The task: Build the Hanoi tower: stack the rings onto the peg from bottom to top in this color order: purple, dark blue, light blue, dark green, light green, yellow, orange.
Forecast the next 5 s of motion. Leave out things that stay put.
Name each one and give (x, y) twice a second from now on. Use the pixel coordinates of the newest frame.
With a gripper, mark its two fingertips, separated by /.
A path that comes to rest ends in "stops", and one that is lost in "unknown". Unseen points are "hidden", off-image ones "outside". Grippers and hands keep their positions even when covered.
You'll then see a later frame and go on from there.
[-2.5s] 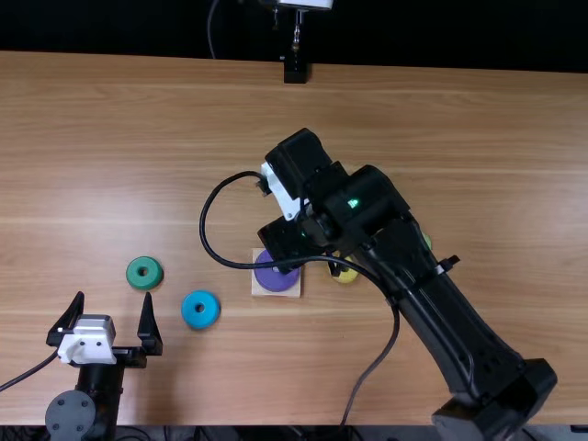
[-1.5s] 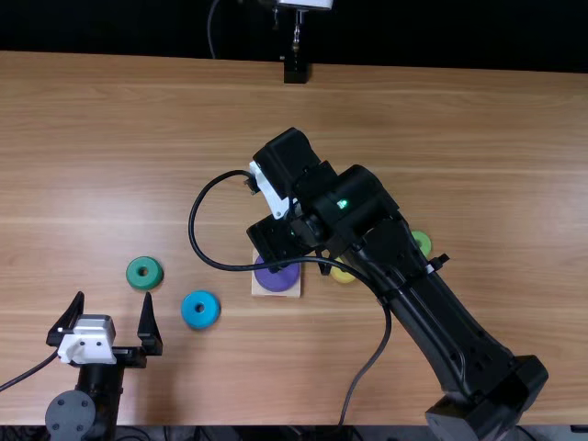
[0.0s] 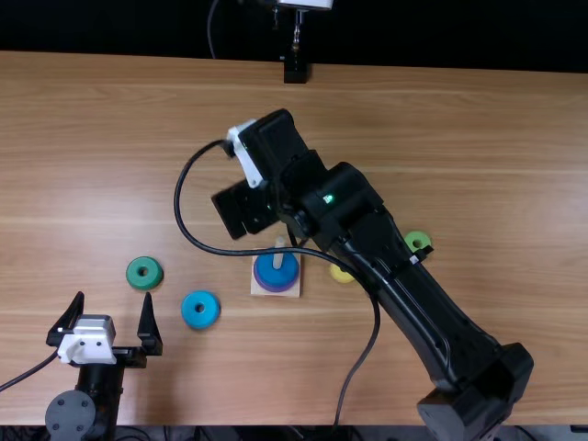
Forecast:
robot's left gripper: (85, 292)/(148, 293) (85, 292)/(148, 293) (85, 292)/(148, 293) (85, 292)/(148, 293) (85, 292)/(148, 293) (85, 292)/(148, 293) (85, 292)/(148, 293) (85, 292)/(148, 293) (85, 292)/(148, 293) (84, 291)/(148, 292) (67, 285)/(136, 287)
robot's right gripper: (218, 208)/(268, 176) (265, 145)/(326, 115) (428, 186)/(502, 181) (467, 269)/(537, 276) (472, 290)/(542, 297) (452, 288)/(518, 294) (437, 294)/(498, 300) stops

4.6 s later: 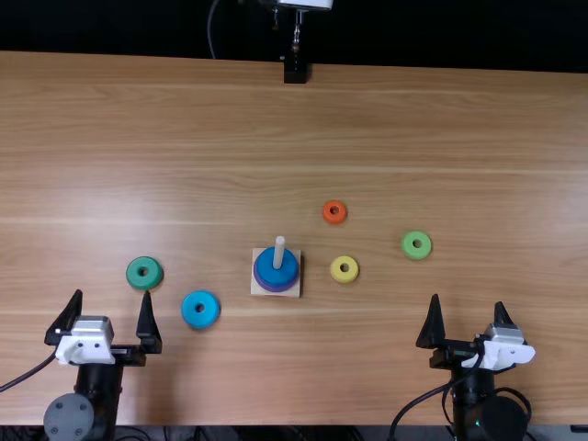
robot's left gripper: (83, 290)/(147, 291) (54, 284)/(128, 287) (54, 229)/(133, 235) (127, 201)/(193, 222) (151, 262)/(206, 283) (165, 278)/(216, 300) (173, 285)/(222, 309) (174, 292)/(223, 315) (175, 296)/(223, 319) (176, 297)/(223, 321) (185, 301)/(218, 318)

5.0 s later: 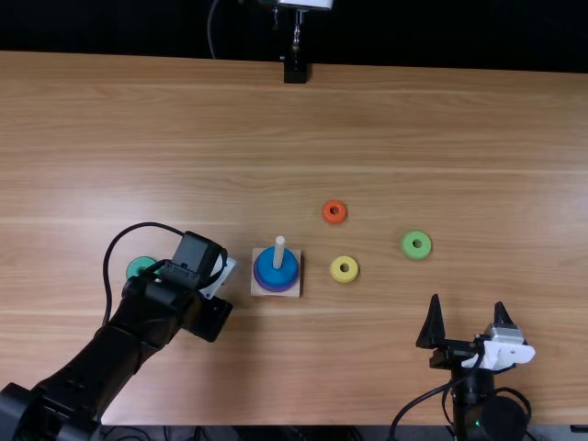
robot's left gripper: (185, 301)/(218, 318) (187, 287)/(222, 305) (185, 257)/(224, 278) (232, 221)/(271, 243) (254, 220)/(292, 242) (260, 223)/(298, 245) (262, 224)/(299, 247) (263, 225)/(300, 248) (259, 228)/(299, 253) (254, 225)/(302, 254) (237, 186)/(293, 212)

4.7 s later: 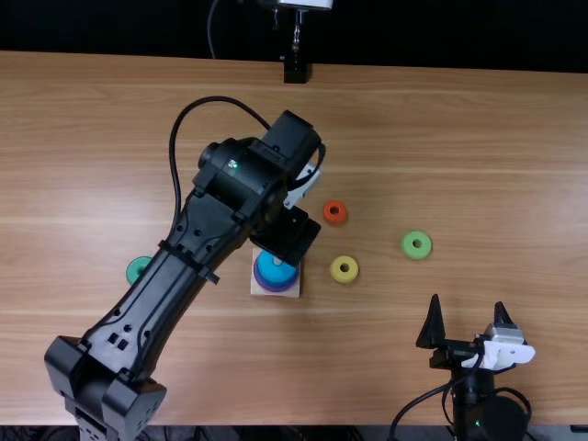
dark green ring: (144, 273) hidden (144, 273) (144, 273) hidden hidden hidden hidden hidden hidden (175, 244)
robot's left gripper: (245, 218)/(297, 246) (240, 163)/(298, 191) (150, 159)/(216, 175) (93, 212)/(155, 212) (112, 257)/(168, 257) (109, 264)/(164, 270) (114, 274)/(167, 281) (116, 277)/(168, 284) (127, 266)/(160, 271) (129, 258)/(164, 264) (165, 224)/(202, 238)

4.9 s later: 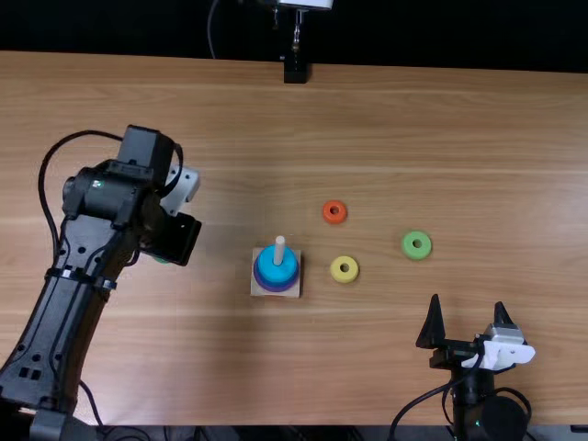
dark green ring: (164, 245) (208, 239) (252, 232) (273, 231) (276, 236) (276, 243) (277, 260) stops
robot's left gripper: (152, 234)/(189, 246) (205, 215)/(242, 231) (247, 208)/(284, 225) (259, 217)/(296, 234) (266, 224)/(302, 241) (263, 231)/(299, 248) (263, 237)/(306, 257) (251, 179)/(304, 197) (133, 163)/(200, 170) (83, 236)/(153, 243) (93, 291)/(157, 299)

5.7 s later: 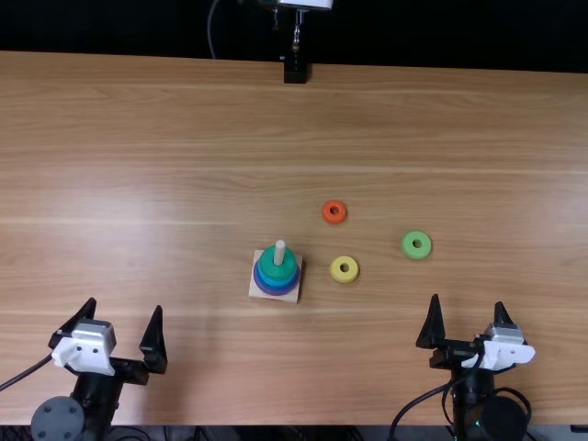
robot's right gripper: (436, 294)/(497, 300) (436, 294)/(497, 300) (436, 294)/(497, 300) (436, 294)/(497, 300) (436, 294)/(497, 300) (444, 288)/(507, 294) (444, 314)/(522, 296) (449, 239)/(527, 225) (415, 211)/(479, 200) (396, 207)/(452, 200) (397, 219)/(449, 219)

